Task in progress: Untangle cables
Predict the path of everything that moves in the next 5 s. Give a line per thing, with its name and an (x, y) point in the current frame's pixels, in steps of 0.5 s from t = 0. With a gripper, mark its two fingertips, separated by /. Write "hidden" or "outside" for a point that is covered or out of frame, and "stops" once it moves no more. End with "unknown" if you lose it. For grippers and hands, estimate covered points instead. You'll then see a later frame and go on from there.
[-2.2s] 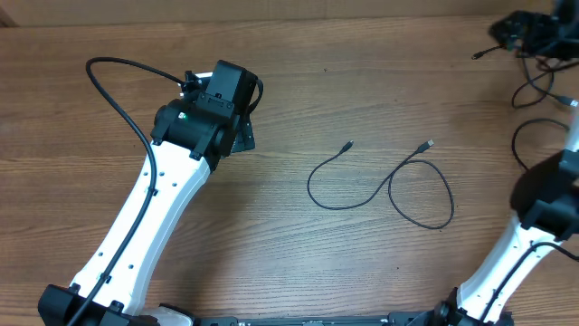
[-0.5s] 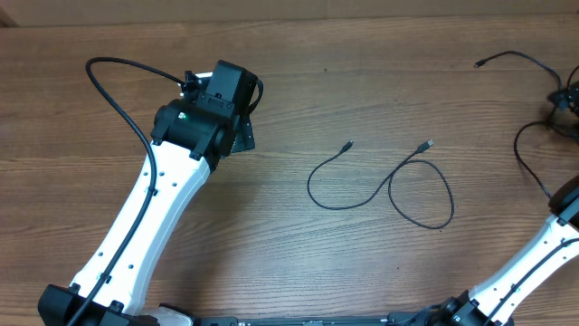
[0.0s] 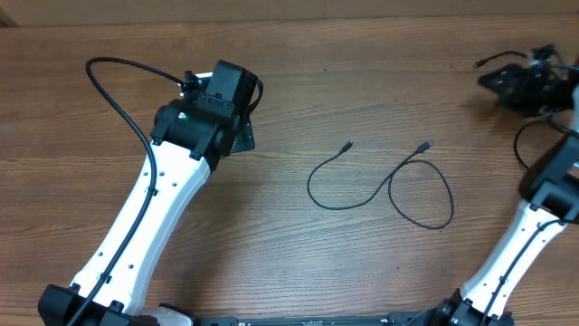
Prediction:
short black USB cable: (386, 186) (386, 186) (386, 186) (386, 186) (386, 186) (386, 186) (386, 186) (382, 184) (374, 180) (373, 173) (386, 165)
robot's right gripper: (476, 84)/(495, 98) (416, 107)/(451, 115) (401, 99)/(444, 109) (378, 94)/(426, 98) (373, 140)/(418, 144) (362, 172)/(399, 189) (362, 166)/(393, 182) (373, 170)/(388, 177) (377, 171)/(377, 171) (382, 134)/(382, 134) (500, 57)/(500, 57)

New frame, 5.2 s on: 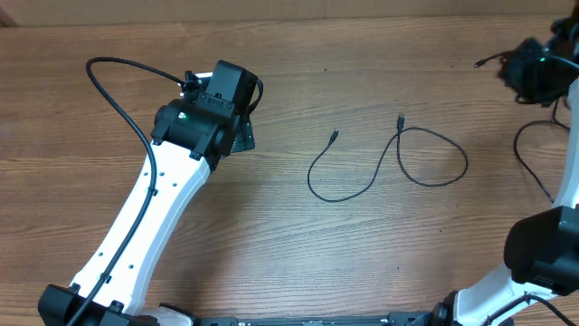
short black USB cable: (390, 162) (390, 162) (390, 162) (390, 162) (390, 163) (390, 163) (388, 161) (383, 145) (383, 142) (385, 159) (385, 159)
robot's right gripper: (499, 74)/(507, 81) (409, 122)/(448, 133) (372, 143)/(409, 151) (384, 148)/(417, 154) (379, 157)/(409, 160) (392, 158)/(393, 158) (394, 160)/(394, 160) (417, 51)/(417, 51) (417, 81)/(417, 81) (358, 168)/(358, 168) (295, 197)/(332, 181)

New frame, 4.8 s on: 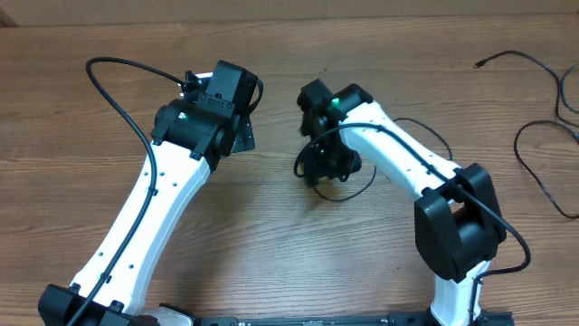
short black USB cable: (385, 159) (385, 159) (385, 159) (414, 147) (487, 114) (508, 101) (508, 101) (508, 101) (508, 101) (513, 102) (520, 103)
robot's right gripper: (310, 184)/(336, 175) (299, 199)/(328, 187) (309, 192)/(341, 180) (360, 163)/(394, 163) (461, 146)/(496, 165) (484, 138)/(507, 161) (424, 111)/(462, 123) (422, 108)/(461, 118) (418, 107)/(455, 113) (447, 96)/(485, 103) (505, 100)/(537, 118)

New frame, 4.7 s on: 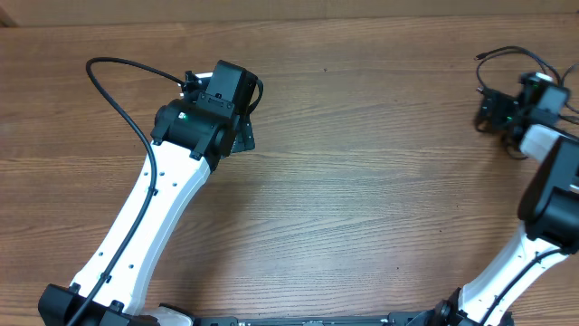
short black USB cable: (518, 102) (522, 104) (536, 110) (545, 114) stops
robot's left gripper: (181, 139)/(232, 131) (181, 139)/(232, 131) (181, 139)/(232, 131) (181, 139)/(232, 131) (181, 139)/(232, 131) (181, 139)/(232, 131) (181, 139)/(232, 132) (195, 122)/(245, 110) (207, 154)/(252, 159) (193, 190)/(237, 196) (187, 188)/(234, 199)
robot's right gripper: (487, 101)/(524, 114) (510, 99)/(542, 120) (562, 125)/outside (540, 86)/(577, 108) (437, 98)/(478, 109) (418, 100)/(459, 109) stops

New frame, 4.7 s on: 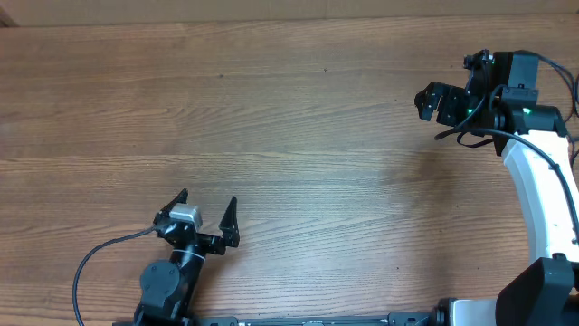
robot's right gripper: (418, 100)/(459, 109) (418, 100)/(459, 109) (418, 100)/(459, 109) (418, 100)/(459, 109) (418, 101)/(459, 110) (422, 123)/(466, 125) (414, 175)/(457, 172) (414, 186)/(457, 185) (421, 182)/(468, 178) stops

